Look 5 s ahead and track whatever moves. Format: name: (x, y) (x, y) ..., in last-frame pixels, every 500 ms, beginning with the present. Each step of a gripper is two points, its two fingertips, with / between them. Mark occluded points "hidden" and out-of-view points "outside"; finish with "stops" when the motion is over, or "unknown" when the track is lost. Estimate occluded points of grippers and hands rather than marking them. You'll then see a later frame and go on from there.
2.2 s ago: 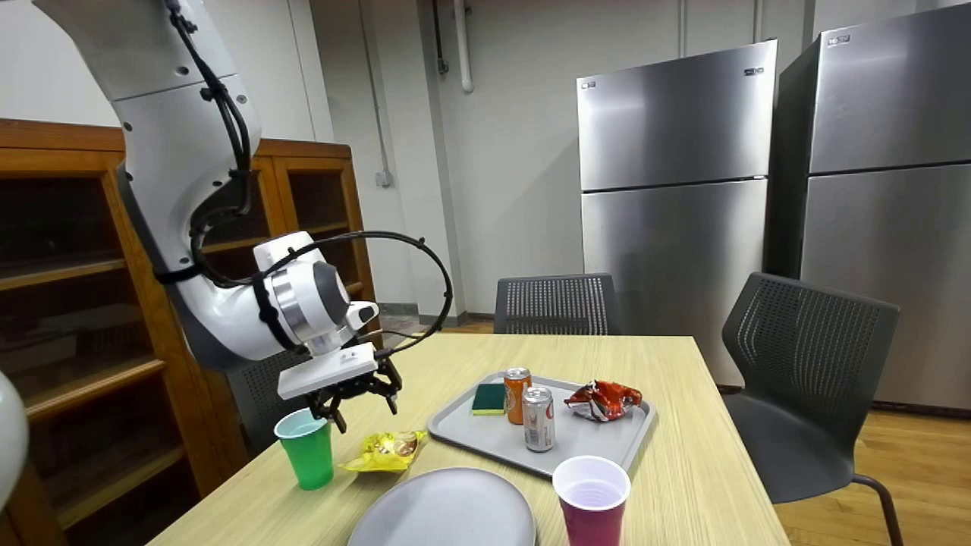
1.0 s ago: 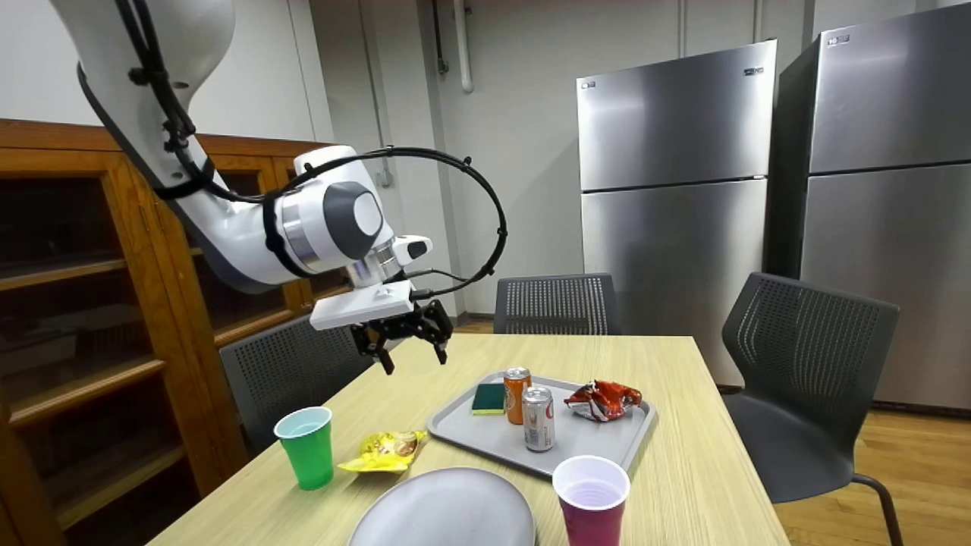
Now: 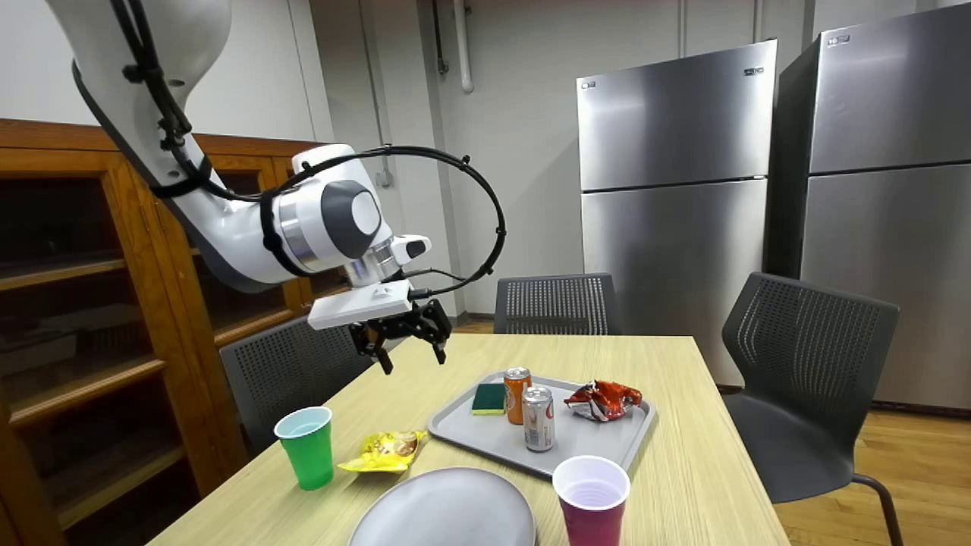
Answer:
gripper: (441, 360)/(392, 371) (478, 353)/(430, 361) (513, 361)/(467, 361) (533, 366)/(490, 363) (548, 375)/(506, 370) (556, 385)/(515, 379) (559, 392)/(518, 386) (563, 400)/(523, 393) (563, 404)/(522, 398) (562, 407)/(521, 400) (554, 409)/(527, 405)

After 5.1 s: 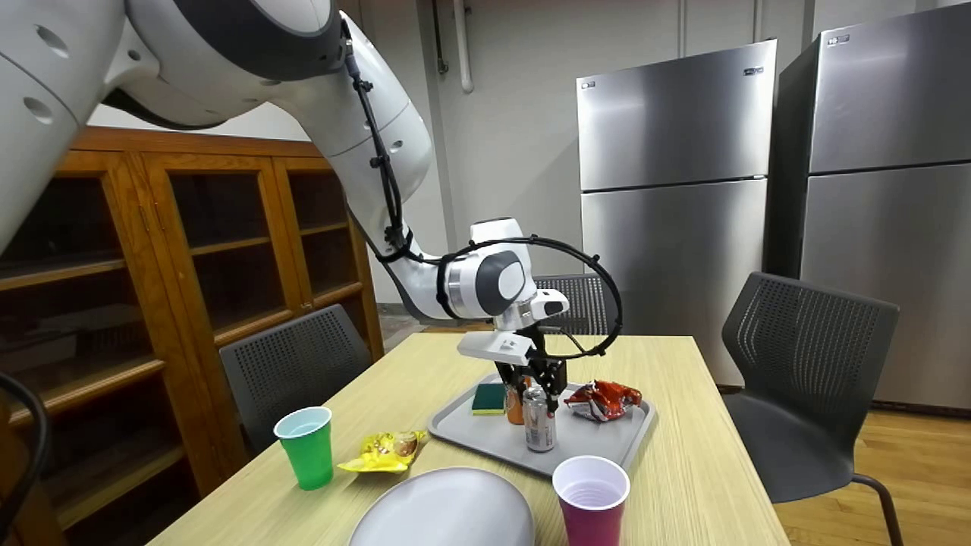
silver soda can: (539, 419) (533, 412) (516, 406) (498, 425) (480, 443) (463, 460) (465, 466) (466, 472) stops
gripper: (554, 409)/(527, 405) (550, 402)/(523, 398) (533, 395)/(504, 392) (512, 416)/(480, 416) (485, 428)/(451, 429) (480, 442)/(445, 444) (481, 448)/(446, 450) (483, 455)/(446, 456) (491, 446)/(439, 448) (499, 412)/(449, 416) (516, 373)/(469, 378)

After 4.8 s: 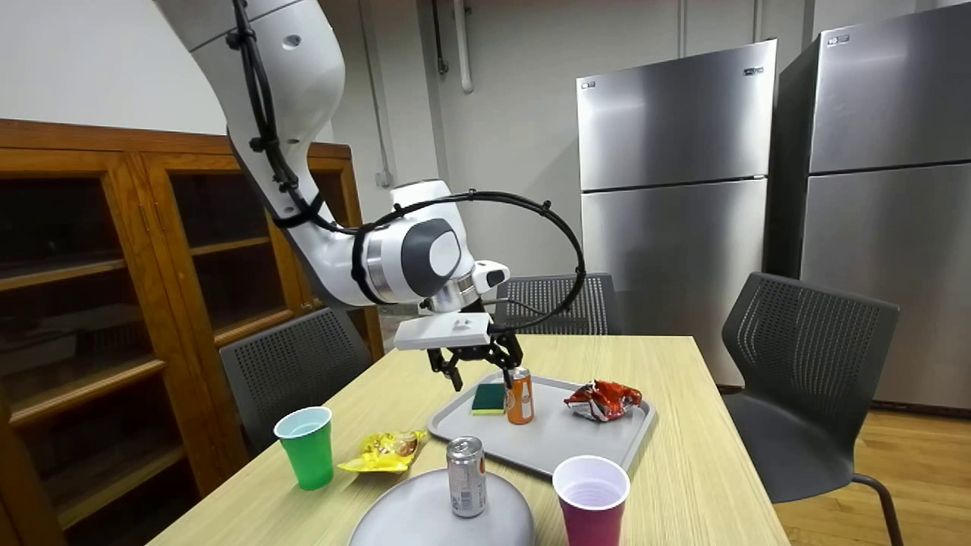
gripper: (509, 386)/(461, 390) (518, 374)/(471, 380) (518, 375)/(471, 381) (514, 379)/(469, 382) (519, 378)/(476, 380) (518, 383)/(477, 382) (527, 383)/(487, 381) (534, 383)/(494, 382) stops

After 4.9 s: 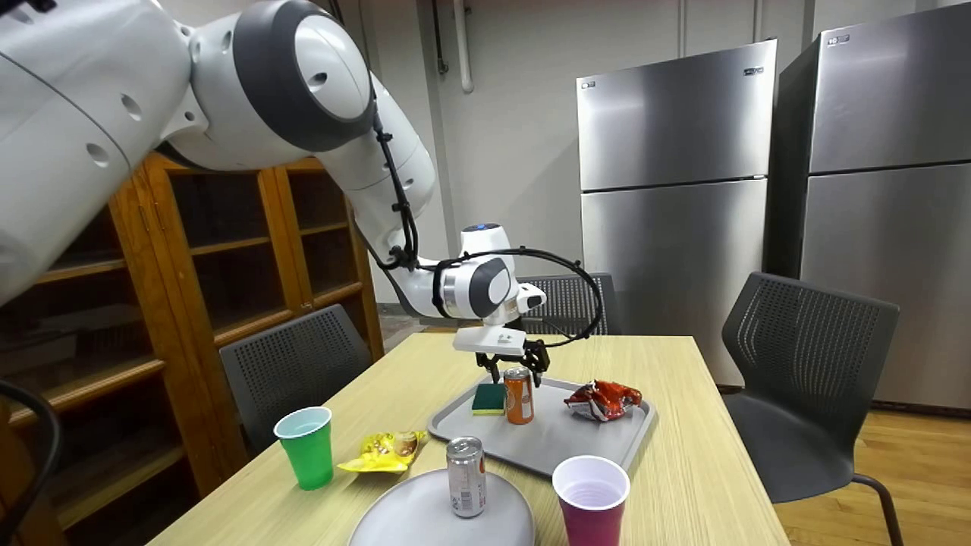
orange soda can: (519, 396) (517, 396) (512, 388) (504, 380) (491, 374) (472, 381) (456, 387) (440, 391) (417, 407) (401, 442) (405, 464)
gripper: (538, 384)/(499, 382) (533, 387)/(506, 386) (530, 385)/(504, 384) (522, 369)/(496, 368) (507, 365)/(480, 364) (488, 372)/(461, 371) (472, 378)/(443, 379) (458, 378)/(427, 381) (437, 392)/(403, 395) (421, 426)/(384, 428) (425, 445)/(387, 448)

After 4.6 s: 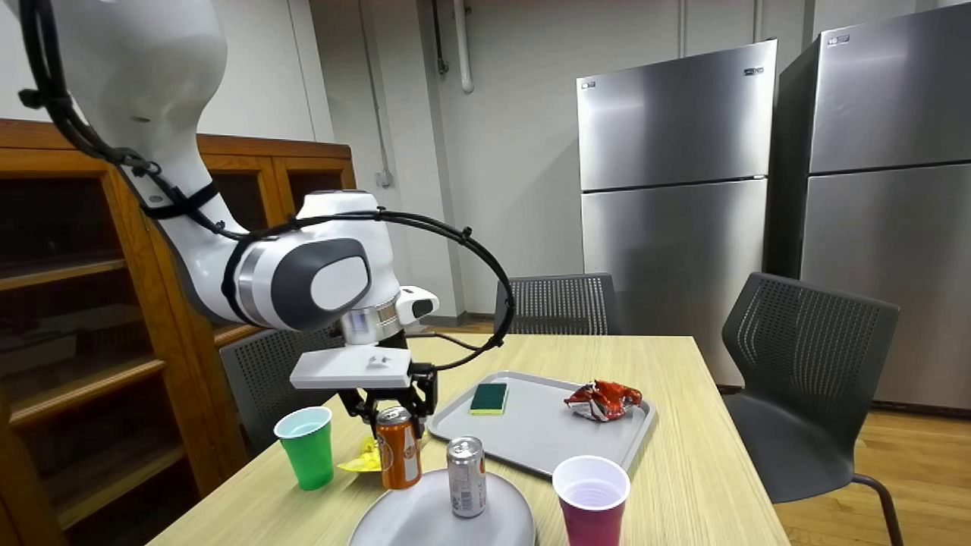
orange soda can: (398, 449) (407, 468) (410, 483) (404, 494) (398, 504) stops
gripper: (419, 433)/(382, 435) (428, 448)/(390, 451) (434, 472)/(395, 476) (425, 482)/(386, 488) (417, 489)/(378, 496) (424, 474)/(368, 483) (426, 443)/(368, 453) (421, 435)/(361, 442) (418, 430)/(358, 433) stops

